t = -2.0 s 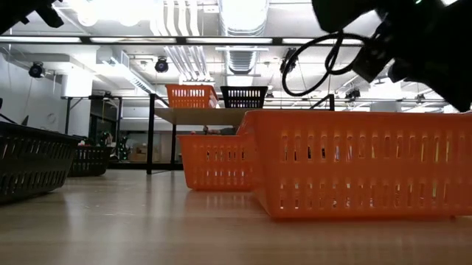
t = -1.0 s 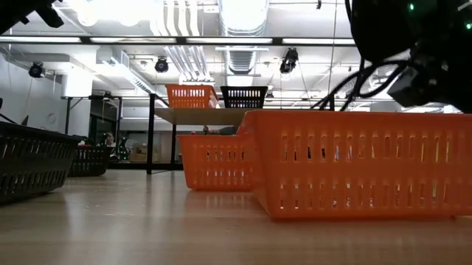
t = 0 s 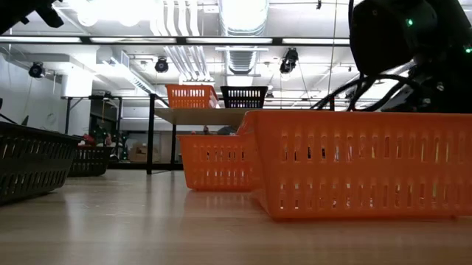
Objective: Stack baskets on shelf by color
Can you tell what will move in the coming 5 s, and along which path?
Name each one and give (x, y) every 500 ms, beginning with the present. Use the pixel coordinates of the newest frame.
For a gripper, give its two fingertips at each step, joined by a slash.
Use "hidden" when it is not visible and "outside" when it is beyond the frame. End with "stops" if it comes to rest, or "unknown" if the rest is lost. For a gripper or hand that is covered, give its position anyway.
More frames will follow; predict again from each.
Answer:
yellow plastic basket: hidden hidden hidden (272, 22) (298, 57) (296, 72) (295, 87) (293, 92) (292, 93) stops
robot's right gripper: outside (455, 98)/(455, 98) outside outside (286, 51)/(286, 51) (289, 76)/(289, 76) (287, 86)/(287, 86) (285, 89)/(285, 89) stops

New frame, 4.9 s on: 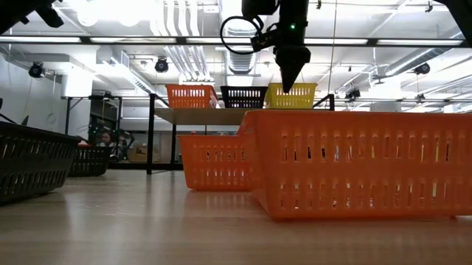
robot's left gripper: outside outside outside outside outside outside outside outside outside (100, 102)/(101, 102) (74, 131)/(74, 131)
robot's right gripper: (286, 90)/(285, 88) (282, 84)/(282, 82) (266, 57)/(267, 58) (281, 84)/(281, 84) (284, 89)/(284, 89) (263, 71)/(263, 71) (223, 41)/(223, 41) (251, 12)/(251, 12) (264, 11)/(264, 11) stops

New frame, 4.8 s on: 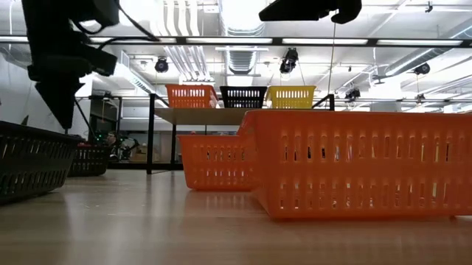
black plastic basket: (83, 160) (83, 160) (83, 157) (82, 153) (85, 123) (125, 58) (199, 31) (232, 47) (238, 58) (238, 68) (239, 68)
robot's left gripper: (75, 127)/(75, 127) (75, 130)/(80, 130) (88, 142)/(94, 145) (82, 159)/(85, 164) (76, 126)/(76, 126) (123, 30)/(123, 30) (193, 32)/(193, 32) (236, 43)/(236, 43) (236, 52)/(236, 52) (237, 64)/(237, 64) (238, 64)/(238, 64)
robot's right gripper: (265, 12)/(265, 12) (265, 12)/(265, 12) (266, 14)/(266, 14) (267, 17)/(267, 17) (268, 19)/(268, 19) (272, 29)/(271, 29) (277, 33)/(277, 33) (283, 37)/(283, 37) stops

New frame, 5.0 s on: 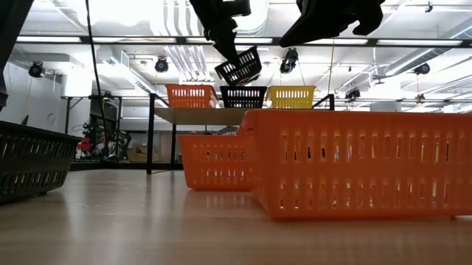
black plastic basket: (239, 68) (238, 70) (238, 73) (241, 89) (243, 94) (243, 94) (243, 94) (243, 94) hidden hidden (243, 94)
orange plastic basket: (224, 163) (224, 163) (224, 163) (224, 163) (224, 163) (224, 163) (224, 163) (224, 163) (224, 163) (221, 157) (205, 129)
robot's left gripper: (238, 64)/(238, 64) (237, 67)/(237, 67) (236, 69)/(236, 69) (235, 69)/(236, 70) (234, 34)/(232, 30) outside outside outside outside outside outside
robot's right gripper: (284, 38)/(284, 38) (284, 38)/(284, 38) (284, 38)/(284, 38) (284, 38)/(284, 38) (284, 38)/(284, 38) (278, 27)/(278, 27) (252, 24)/(252, 24) (238, 57)/(238, 58) (219, 93)/(221, 106) (215, 135)/(217, 139) (199, 102)/(199, 102)

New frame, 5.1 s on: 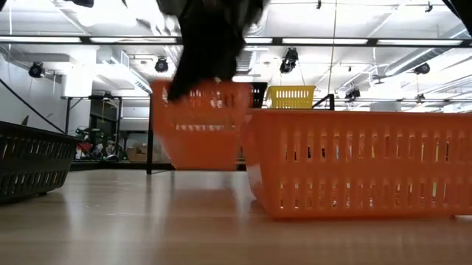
orange plastic basket: (202, 123) (151, 24) (173, 28) (194, 49) (200, 66) (201, 72) (201, 72) (199, 78) (196, 85) (193, 93) (193, 93)
robot's right gripper: (187, 80)/(187, 80) outside outside (185, 35)/(185, 35) (188, 53)/(188, 53) (188, 58)/(188, 58) (188, 58)/(188, 58) (187, 64)/(188, 64) (186, 66)/(188, 66) (190, 38)/(194, 40) (204, 2)/(204, 2)

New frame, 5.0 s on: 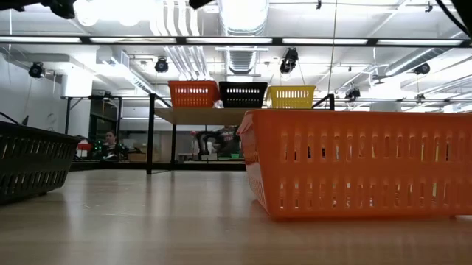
orange plastic basket: (363, 165) (363, 165) (363, 165) (363, 165) (363, 165) (349, 154) (282, 98) (214, 43) (200, 53) (201, 61) (203, 62)
robot's right gripper: (204, 2)/(204, 2) (186, 8)/(186, 8) (200, 42)/(200, 42) (304, 75)/(292, 84) (339, 95)/(316, 102) (307, 129)/(305, 129) (224, 49)/(224, 49) (220, 29)/(221, 30) (223, 62)/(223, 62) stops

